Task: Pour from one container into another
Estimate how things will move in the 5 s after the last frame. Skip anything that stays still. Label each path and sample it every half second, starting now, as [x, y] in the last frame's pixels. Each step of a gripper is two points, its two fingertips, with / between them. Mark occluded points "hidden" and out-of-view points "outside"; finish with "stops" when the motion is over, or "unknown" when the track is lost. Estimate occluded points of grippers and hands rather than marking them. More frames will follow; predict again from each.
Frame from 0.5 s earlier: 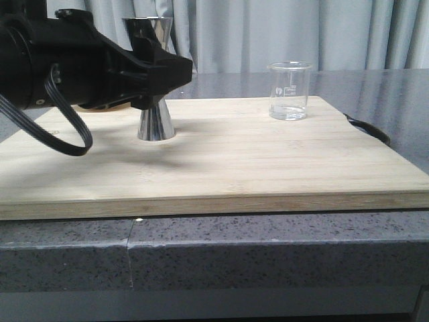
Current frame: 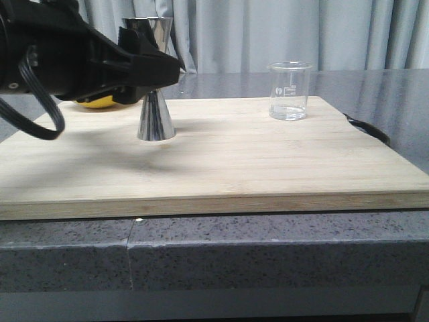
robot's left gripper: [139, 65]/[175, 68] [104, 54]/[143, 48] outside outside stops

